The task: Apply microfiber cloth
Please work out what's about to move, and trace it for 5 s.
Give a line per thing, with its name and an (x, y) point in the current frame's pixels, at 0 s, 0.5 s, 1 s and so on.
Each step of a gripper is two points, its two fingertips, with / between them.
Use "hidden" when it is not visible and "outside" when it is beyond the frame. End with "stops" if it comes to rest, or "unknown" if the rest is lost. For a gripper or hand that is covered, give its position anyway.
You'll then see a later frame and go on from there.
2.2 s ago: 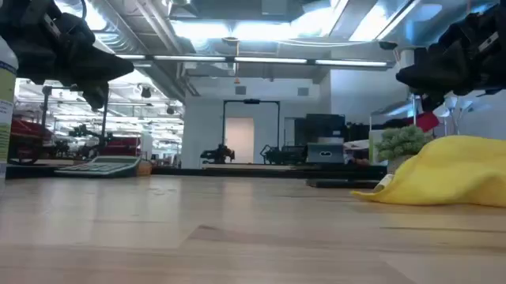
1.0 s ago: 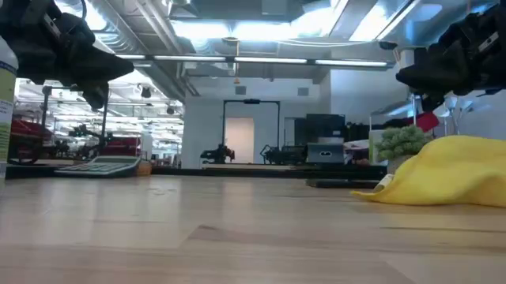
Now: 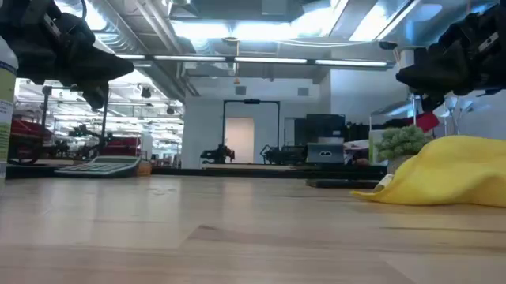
black smartphone: (345, 184) (345, 184) (345, 184) (345, 184) (345, 184) (345, 184) (345, 184) (345, 184) (338, 184) (328, 183) (324, 183)
left gripper: (134, 68)/(130, 65) (134, 68)/(130, 65) (134, 60)/(131, 57) (148, 31)/(144, 27) (224, 45)/(221, 42) (301, 100)/(299, 96) (321, 159)/(323, 155) (321, 183)/(324, 179) (313, 182)/(317, 178) (308, 149)/(312, 145) (298, 153)/(303, 149)
right gripper: (396, 77)/(399, 73) (396, 77)/(399, 73) (396, 77)/(399, 73) (396, 77)/(399, 73) (396, 77)/(399, 73) (392, 83)/(395, 78) (394, 113)/(396, 108) (413, 169)/(416, 164) (396, 176)/(399, 172) (363, 162)/(366, 158) (355, 164)/(358, 160)

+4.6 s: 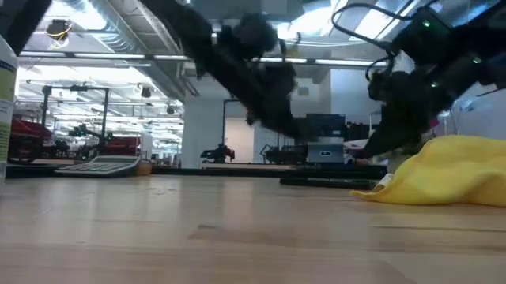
black smartphone: (327, 183) (324, 183) (321, 183) (320, 183) (320, 183) (307, 182) (293, 181) (297, 174) (304, 166) (312, 101) (301, 82)
left gripper: (307, 141)/(311, 137) (296, 156)/(301, 152) (285, 171)/(290, 168) (282, 172)/(292, 166) (277, 178)/(297, 164) (275, 184)/(297, 166) (274, 183)/(302, 165) (281, 182)/(306, 164) (291, 181)/(308, 162) (309, 114)/(313, 104) (313, 98)/(315, 89)
right gripper: (356, 159)/(359, 155) (355, 165)/(358, 162) (354, 172)/(357, 168) (349, 164)/(352, 160) (351, 169)/(354, 166) (331, 184)/(334, 180) (318, 186)/(321, 182) (320, 173)/(322, 169) (323, 157)/(325, 153) (344, 120)/(347, 116) (323, 69)/(325, 64)

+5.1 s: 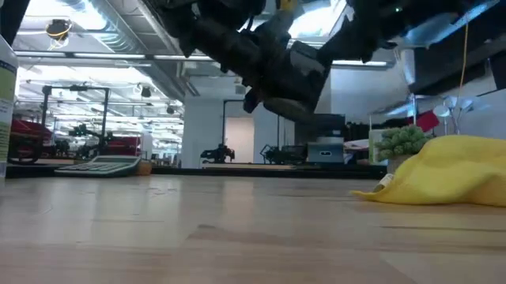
black smartphone: (298, 81) (270, 63) (206, 29) (108, 8) (67, 2) (64, 2) (66, 2) (67, 2) (65, 8) (62, 18) (60, 36)
spray bottle with green label: (3, 99) (3, 99) (3, 99) (3, 99) (3, 99) (3, 99) (7, 98) (21, 97) (27, 96) (26, 96) (34, 95)
left gripper: (313, 98)/(315, 89) (283, 82)/(281, 75) (213, 55)/(208, 50) (123, 25)/(116, 20) (88, 11)/(82, 7) (84, 6)/(77, 2) (81, 5)/(74, 2) (81, 7)/(75, 3) (80, 15)/(73, 11) (77, 27)/(71, 22) (74, 46)/(68, 41)
right gripper: (316, 58)/(319, 54) (336, 39)/(340, 34) (291, 45)/(299, 26) (156, 15)/(165, 6) outside outside (52, 3)/(63, 21) (57, 12)/(102, 18) (53, 14)/(115, 22) (42, 11)/(105, 31) (51, 27)/(108, 51)

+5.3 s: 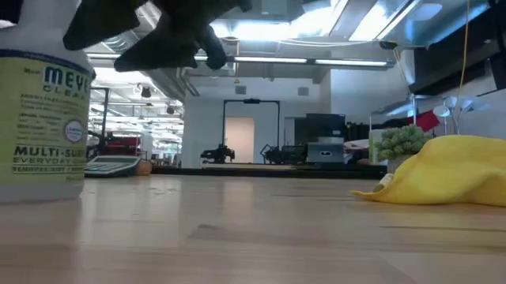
black smartphone: (59, 51) (77, 54) hidden hidden hidden (89, 67) hidden hidden (79, 4) hidden hidden
spray bottle with green label: (41, 93) (55, 87) (52, 86) (47, 85) (41, 81) (36, 77) (36, 84) (32, 84) (24, 84) stops
left gripper: (71, 60)/(66, 55) (89, 63)/(83, 58) outside outside outside (100, 74)/(94, 69) outside outside outside outside outside
right gripper: (65, 45)/(115, 67) (87, 31)/(133, 53) (120, 47)/(155, 64) (136, 66)/(165, 79) (113, 63)/(150, 82) (97, 50)/(141, 77) (150, 22)/(179, 52) (109, 62)/(149, 81) (132, 58)/(168, 80) (139, 54)/(174, 77) (136, 48)/(172, 71)

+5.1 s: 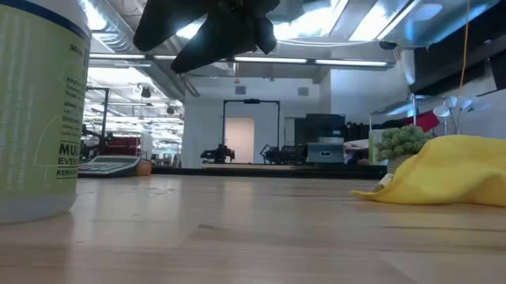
spray bottle with green label: (21, 84) (38, 85) stops
right gripper: (136, 47)/(172, 70) (119, 31)/(158, 58) outside outside (168, 0)/(183, 10) outside outside outside outside outside outside

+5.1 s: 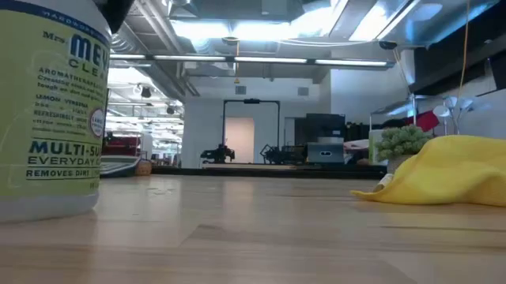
black smartphone: (109, 2) (116, 2) (120, 1) (121, 1) hidden (242, 5) (291, 27) (312, 66) (315, 66) (317, 64) (318, 62)
spray bottle with green label: (38, 84) (60, 83) (74, 83) (78, 83) (83, 86) stops
yellow microfiber cloth: (452, 174) (452, 174) (452, 174) (452, 174) (452, 174) (452, 174) (452, 175) (450, 182) (446, 172) (402, 125) (359, 77)
left gripper: outside outside outside outside (195, 9)/(190, 4) (262, 14)/(258, 9) (313, 42)/(309, 38) (334, 83)/(330, 77) (337, 81)/(333, 75) stops
right gripper: outside outside outside outside (311, 32)/(323, 27) (403, 85)/(425, 96) (471, 130)/(496, 136) (478, 180)/(499, 181) (466, 170)/(474, 170) (418, 114)/(426, 114) (369, 58)/(377, 59)

